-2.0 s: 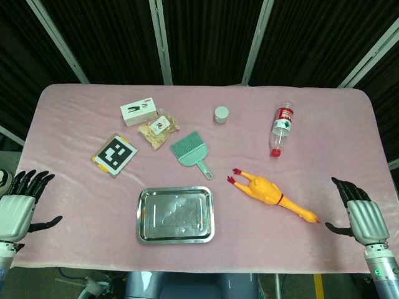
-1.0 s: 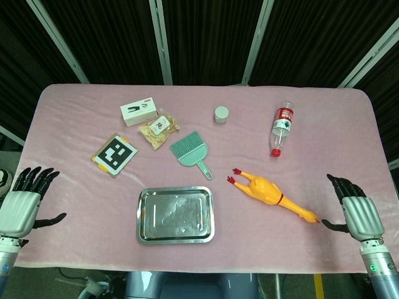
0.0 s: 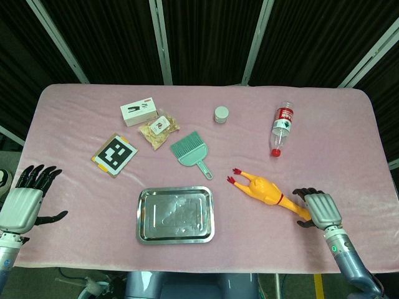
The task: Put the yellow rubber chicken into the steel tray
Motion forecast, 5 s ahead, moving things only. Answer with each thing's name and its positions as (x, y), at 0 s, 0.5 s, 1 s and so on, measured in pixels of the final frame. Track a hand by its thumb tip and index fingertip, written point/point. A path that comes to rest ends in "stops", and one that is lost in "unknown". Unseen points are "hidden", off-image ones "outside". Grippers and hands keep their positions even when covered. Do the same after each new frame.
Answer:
yellow rubber chicken: (269, 194) (269, 193) (269, 192) (268, 190) (265, 189) (263, 189) (254, 192) (235, 197) (226, 199) (226, 201) (229, 202)
left robot hand: (67, 212)/(62, 170) (66, 212)/(60, 171) (65, 213)/(59, 171) (65, 213)/(60, 172) (69, 214)/(64, 173) (83, 214)/(82, 173) (120, 215)/(129, 175) (166, 221)/(185, 187) (194, 219)/(214, 187) (209, 216)/(228, 183) (216, 209)/(229, 186)
right robot hand: (297, 222)/(293, 192) (293, 216)/(291, 198) (292, 210)/(293, 200) (292, 207)/(293, 198) (290, 205)/(291, 196) (288, 208)/(289, 198) (280, 213)/(281, 201) (262, 216)/(263, 204) (254, 219)/(254, 206) (254, 221)/(254, 208) (257, 221)/(257, 208)

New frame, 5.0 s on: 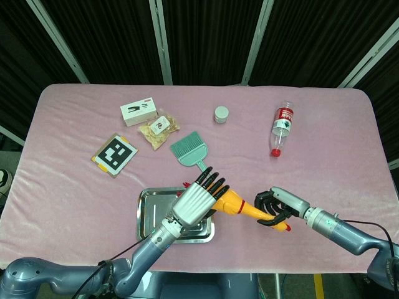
left robot hand: (216, 209)/(229, 186) (219, 206)/(232, 184) (218, 206)/(230, 184) (217, 203)/(235, 174) (218, 202)/(233, 177) (218, 203)/(231, 181) (218, 203)/(231, 181) (214, 203)/(233, 171) (216, 201)/(229, 176) stops

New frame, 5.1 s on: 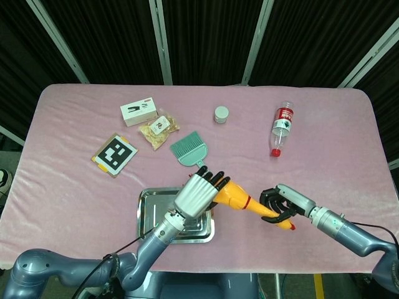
yellow rubber chicken: (234, 197) (233, 194) (231, 195) (219, 201) (197, 212) (176, 217) (169, 219) (169, 211) (170, 202) stops
left robot hand: (218, 202)/(229, 178) (210, 201)/(228, 164) (189, 200)/(203, 159) (153, 200)/(160, 155) (119, 196)/(117, 150) (109, 195)/(105, 149) (107, 194)/(103, 149) (104, 191)/(97, 146) (99, 187)/(90, 142) (85, 190)/(75, 146) (71, 202)/(60, 159)
right robot hand: (262, 217)/(262, 205) (260, 216)/(261, 203) (258, 216)/(259, 204) (247, 219)/(247, 207) (226, 224)/(225, 212) (206, 226)/(203, 214) (198, 226)/(195, 214) (200, 220)/(187, 194) (215, 209)/(200, 174) (263, 189)/(254, 157) (308, 193)/(308, 158)

